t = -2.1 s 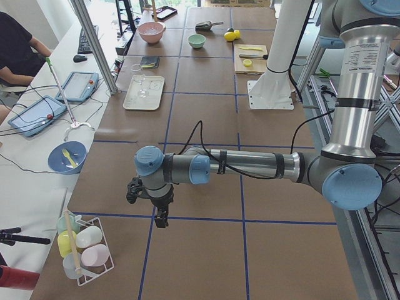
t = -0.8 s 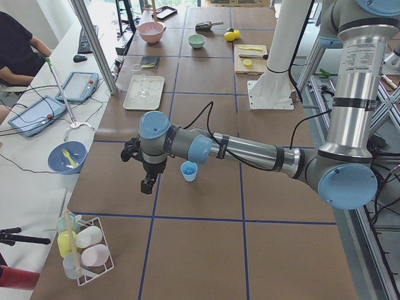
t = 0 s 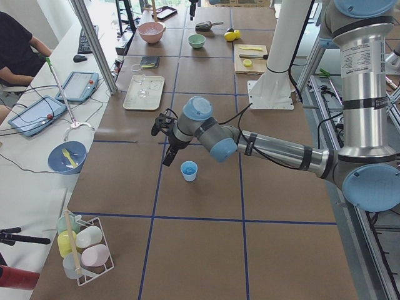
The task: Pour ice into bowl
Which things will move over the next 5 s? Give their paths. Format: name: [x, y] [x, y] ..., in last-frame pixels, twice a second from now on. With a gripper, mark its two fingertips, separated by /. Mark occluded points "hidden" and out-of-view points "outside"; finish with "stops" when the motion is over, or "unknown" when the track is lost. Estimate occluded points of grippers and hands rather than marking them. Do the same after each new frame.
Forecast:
green bowl: [197, 41] [197, 41] [196, 41] [194, 40] [191, 40] [193, 53] [198, 76] [198, 85] [198, 92] [198, 98] [199, 100]
robot's left gripper: [164, 163]/[173, 146] [172, 160]/[179, 143] [173, 157]/[180, 140] [174, 157]/[181, 140] [176, 155]/[183, 139] [189, 156]/[193, 139] [193, 159]/[197, 143] [198, 171]/[200, 157] [198, 181]/[200, 166] [195, 177]/[197, 163] [192, 181]/[194, 167]
robot's right gripper: [193, 20]/[195, 17] [196, 34]/[197, 29] [198, 39]/[199, 35] [199, 39]/[199, 38] [197, 38]/[197, 38] [192, 47]/[192, 46] [202, 72]/[202, 72] [202, 89]/[203, 88] [203, 92]/[203, 92] [203, 94]/[203, 94] [203, 95]/[203, 95]

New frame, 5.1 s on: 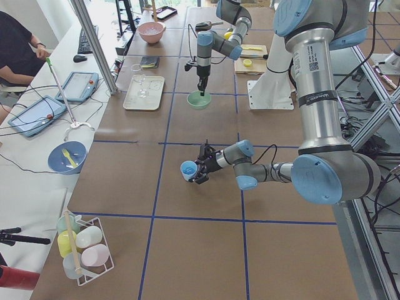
light blue cup: [189, 171] [183, 166] [177, 160] [172, 155] [172, 151] [172, 142] [171, 133] [179, 124] [189, 115] [190, 113] [190, 112]
green bowl: [199, 100] [199, 102] [200, 105] [200, 108] [198, 112] stops
robot's left gripper: [189, 180]/[192, 166] [183, 180]/[185, 166] [177, 173]/[179, 163] [168, 162]/[173, 152] [168, 159]/[172, 149] [167, 150]/[172, 140] [164, 142]/[168, 132] [175, 131]/[179, 122] [188, 121]/[191, 112] [191, 112]/[193, 106] [187, 112]/[190, 110]
robot's right gripper: [203, 95]/[203, 95] [205, 98]/[205, 98] [206, 100]/[206, 100] [203, 104]/[203, 104] [201, 106]/[202, 105] [196, 102]/[200, 96] [194, 83]/[198, 79] [196, 67]/[200, 64] stops

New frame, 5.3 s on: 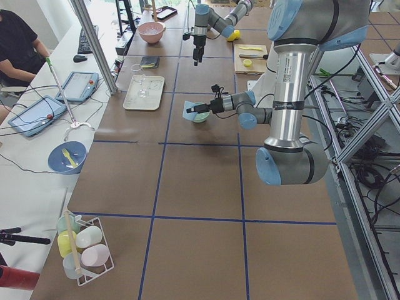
light blue cup: [191, 111] [190, 110] [190, 109] [189, 108] [189, 107] [189, 106] [189, 106] [189, 105] stops
robot's left gripper: [187, 111]/[189, 113] [186, 107]/[189, 113] [186, 104]/[188, 113] [185, 102]/[187, 113] [185, 101]/[187, 112] [185, 100]/[187, 112] [185, 100]/[187, 112] [185, 99]/[186, 112] [185, 98]/[186, 110] stops

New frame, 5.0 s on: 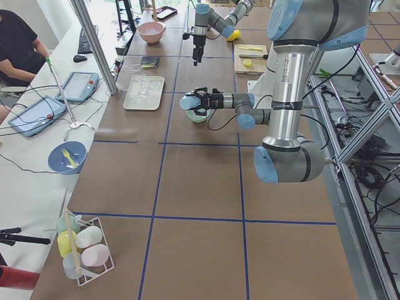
light blue cup: [189, 102] [190, 100] [192, 96] [194, 91] [192, 94] [194, 105] [189, 113] [185, 121] [183, 132] [181, 143] [179, 153]
robot's left gripper: [185, 96]/[186, 108] [186, 94]/[187, 107] [188, 85]/[192, 96] [190, 84]/[196, 93] [186, 92]/[193, 97] [188, 109]/[195, 107] [184, 120]/[189, 115] [181, 127]/[185, 121] [179, 137]/[184, 130] [178, 149]/[183, 141] [178, 161]/[182, 152]
robot's right gripper: [196, 66]/[200, 63] [196, 66]/[200, 63] [197, 66]/[200, 63] [197, 66]/[201, 64] [197, 68]/[201, 65] [199, 69]/[202, 66] [201, 78]/[204, 74] [199, 90]/[203, 85] [197, 104]/[201, 98] [199, 109]/[202, 103] [199, 107]/[199, 106]

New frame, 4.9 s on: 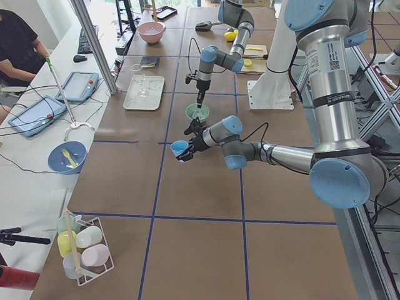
light blue cup: [180, 151] [178, 158] [181, 161] [185, 164] [188, 166] stops
green bowl: [198, 112] [192, 107] [187, 94] [186, 84] [187, 75] [190, 67] [194, 60] [196, 58] [198, 56] [199, 52] [200, 46]
robot's left gripper: [178, 158]/[182, 150] [177, 167]/[180, 156] [179, 170]/[181, 159] [186, 173]/[187, 162] [186, 173]/[187, 163] [185, 173]/[187, 162] [186, 177]/[188, 163] [186, 175]/[188, 161] [186, 168]/[188, 154] [182, 161]/[186, 147] [170, 161]/[176, 150]
robot's right gripper: [200, 107]/[200, 107] [195, 103]/[195, 102] [190, 90]/[191, 90] [190, 77]/[191, 76] [191, 71]/[191, 70] [196, 60]/[196, 60] [198, 56]/[198, 55] [199, 55]/[199, 54] [201, 53]/[201, 52] [204, 49]/[204, 49] [205, 45]/[205, 44]

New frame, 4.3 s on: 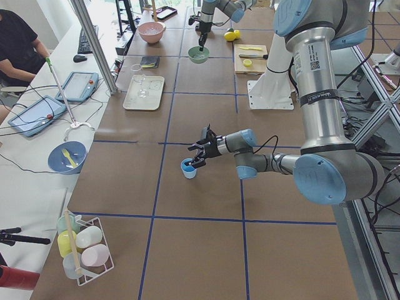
green bowl: [199, 55] [200, 48] [200, 41] [202, 37] stops
robot's left gripper: [185, 164]/[188, 150] [176, 160]/[181, 148] [164, 164]/[172, 154] [152, 167]/[162, 158] [146, 166]/[156, 155] [148, 167]/[158, 155] [154, 177]/[165, 163] [160, 192]/[172, 175] [173, 207]/[181, 186] [179, 218]/[185, 196] [176, 218]/[182, 195]
robot's right gripper: [202, 51]/[202, 51] [206, 47]/[206, 47] [203, 39]/[203, 39] [203, 32]/[203, 32] [205, 34]/[205, 33] [204, 32]/[205, 27] [203, 17]/[202, 10] [207, 8]/[206, 2] stops

